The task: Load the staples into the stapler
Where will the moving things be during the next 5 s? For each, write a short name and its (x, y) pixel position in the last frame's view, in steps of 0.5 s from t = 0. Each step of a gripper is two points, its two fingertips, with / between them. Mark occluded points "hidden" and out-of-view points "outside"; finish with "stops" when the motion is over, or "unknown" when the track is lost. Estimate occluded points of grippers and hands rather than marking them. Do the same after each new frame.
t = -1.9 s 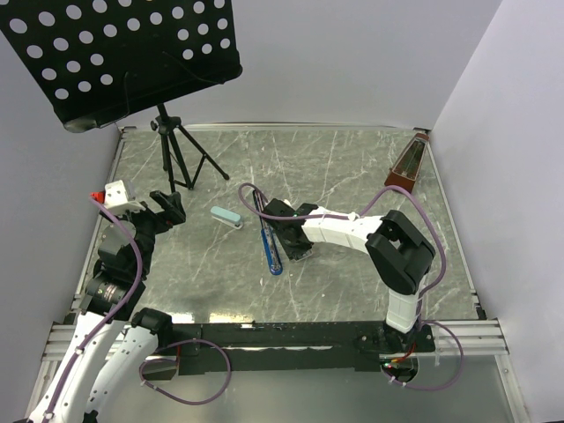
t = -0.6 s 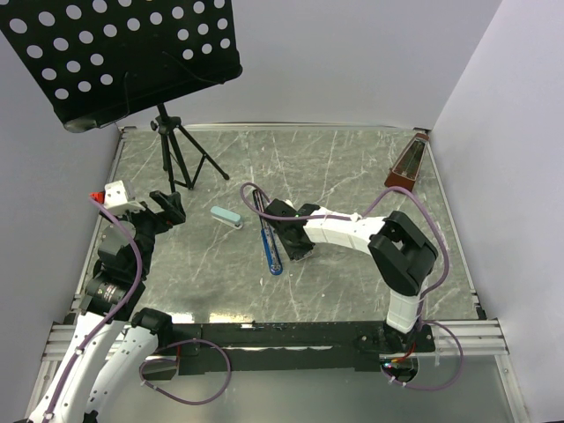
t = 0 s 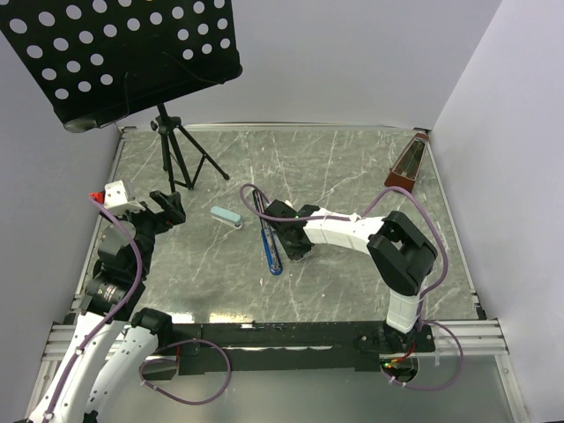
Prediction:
robot's right gripper: (296, 256)/(299, 254) (296, 256)/(300, 254) (299, 254)/(301, 253) (292, 248)/(294, 247) (273, 245)/(275, 244) (270, 247)/(272, 246) stops

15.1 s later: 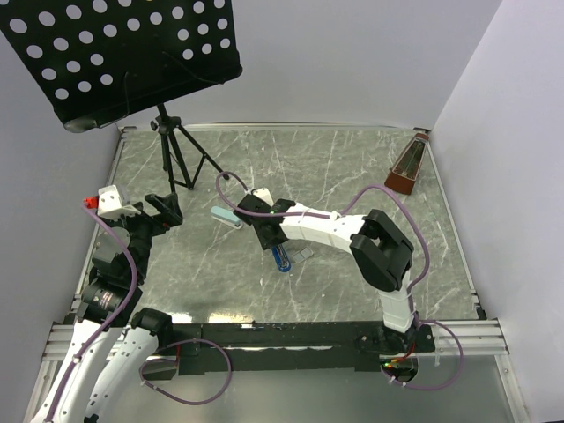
robot's left gripper: (141, 202)/(174, 193) (141, 202)/(174, 193) (141, 202)/(174, 193) (145, 203)/(177, 195) (156, 187)/(188, 185) (160, 183)/(193, 181) stops
robot's right gripper: (271, 243)/(277, 240) (272, 244)/(277, 242) (274, 242)/(277, 241) (294, 234)/(296, 233) (318, 239)/(320, 238) (322, 244)/(325, 243) (321, 249)/(329, 247) (320, 247)/(327, 245) stops

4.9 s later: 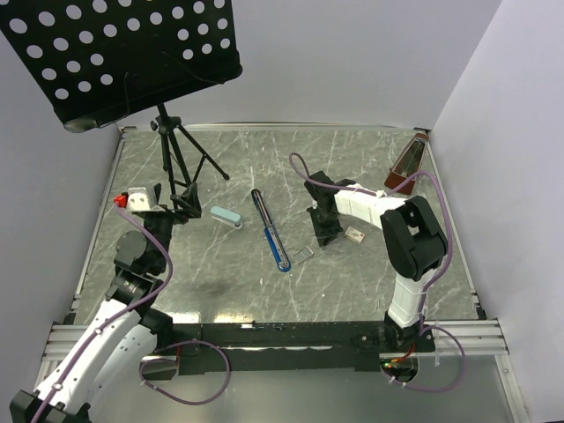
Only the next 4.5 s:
robot's right gripper: (322, 244)/(324, 244) (313, 232)/(315, 231) (280, 231)/(282, 230) (276, 239)/(278, 239) (276, 243)/(278, 242) stops

